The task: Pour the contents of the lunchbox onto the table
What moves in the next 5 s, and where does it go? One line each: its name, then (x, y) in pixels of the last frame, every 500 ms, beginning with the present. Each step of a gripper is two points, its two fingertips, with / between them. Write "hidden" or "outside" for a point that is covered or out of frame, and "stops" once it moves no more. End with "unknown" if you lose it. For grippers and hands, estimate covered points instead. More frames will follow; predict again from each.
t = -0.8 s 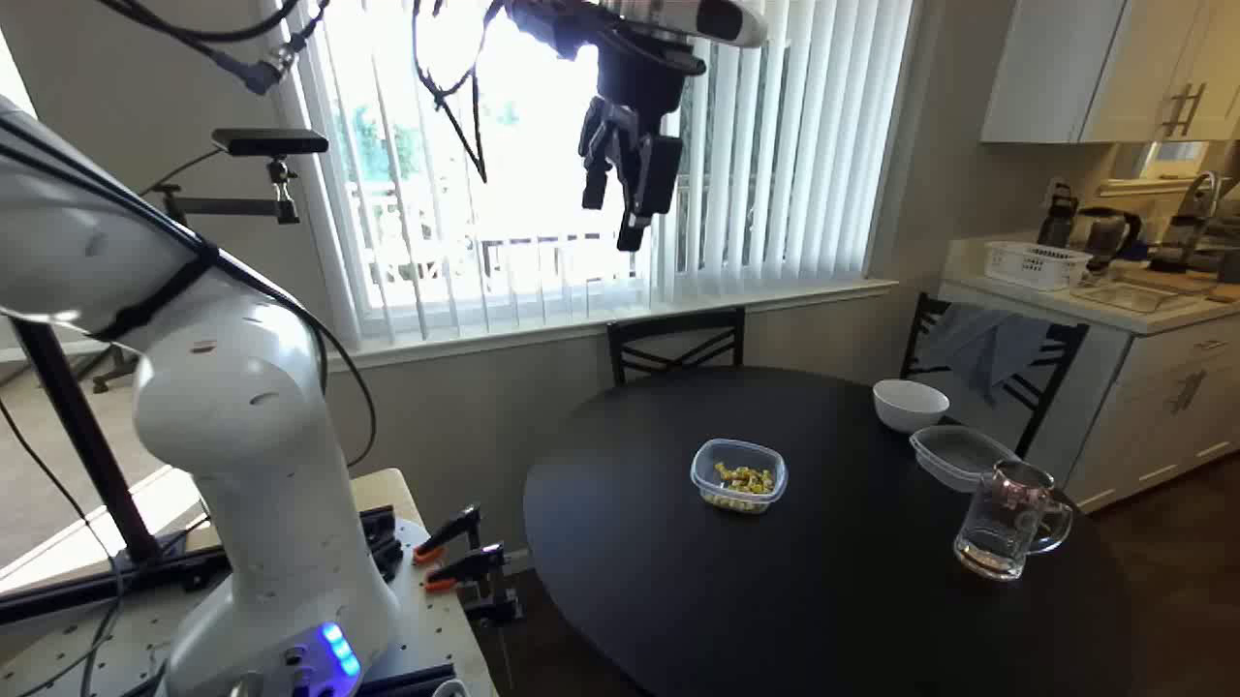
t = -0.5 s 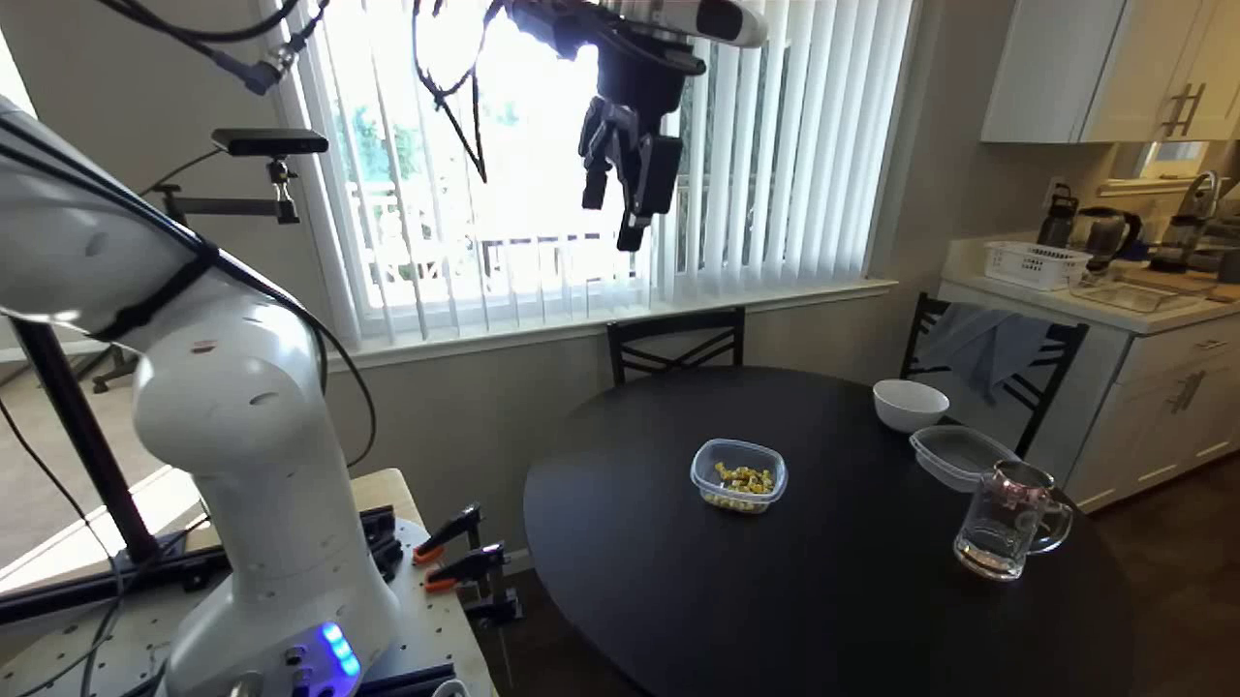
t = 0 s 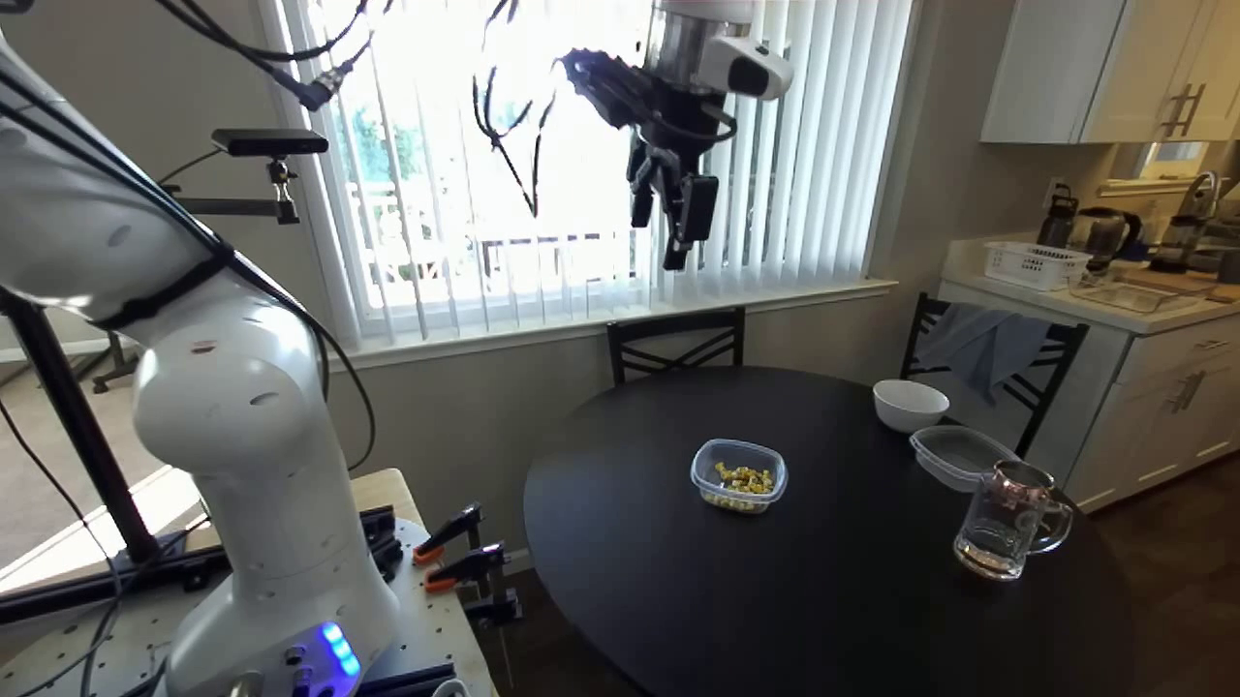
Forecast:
gripper: (672, 270)/(642, 232) (718, 322)/(690, 289) (741, 329)/(716, 296) (742, 328)/(717, 295) (733, 408)/(717, 379) (745, 473)/(738, 446) (758, 518)/(751, 492) (763, 527)/(758, 512) (767, 513)/(765, 509) stops

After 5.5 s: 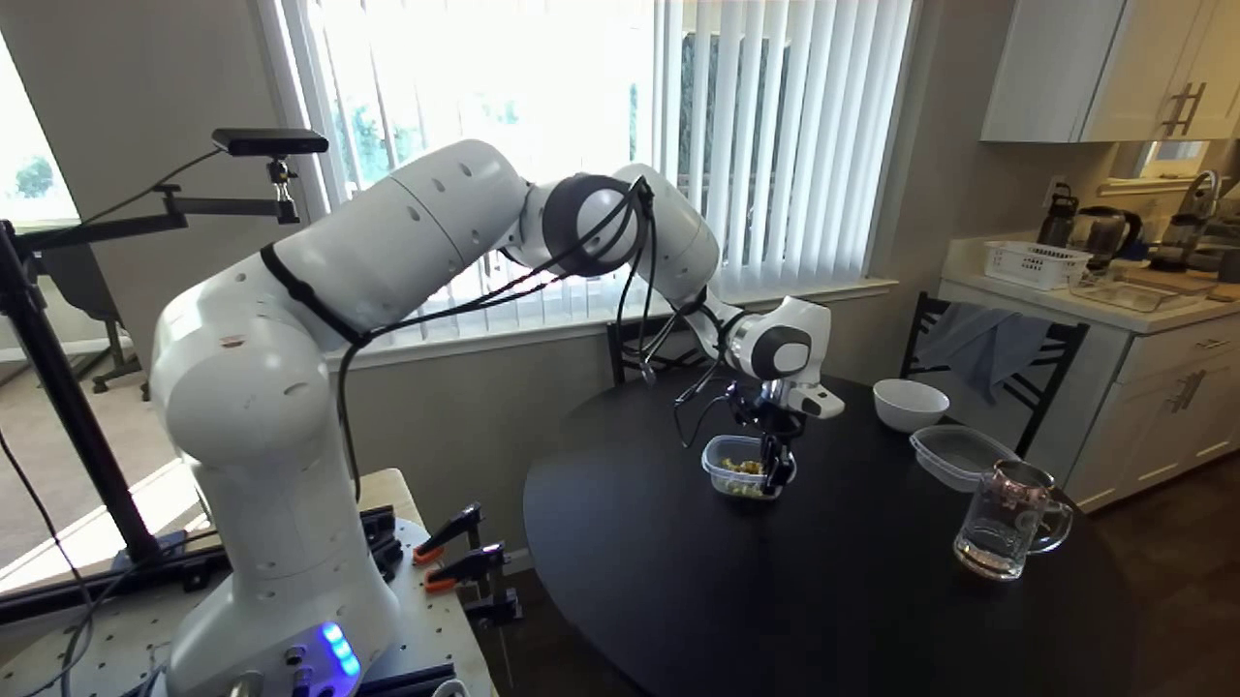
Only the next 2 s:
clear plastic lunchbox: (748, 469) (768, 470) (781, 470) (798, 438) (815, 406)
yellow food pieces: (750, 476) (772, 480) (783, 478) (788, 455) (794, 431)
gripper: (768, 497)/(767, 494) (803, 485)/(802, 484) (820, 463)/(818, 463) (811, 420)/(810, 421) (823, 369)/(821, 371)

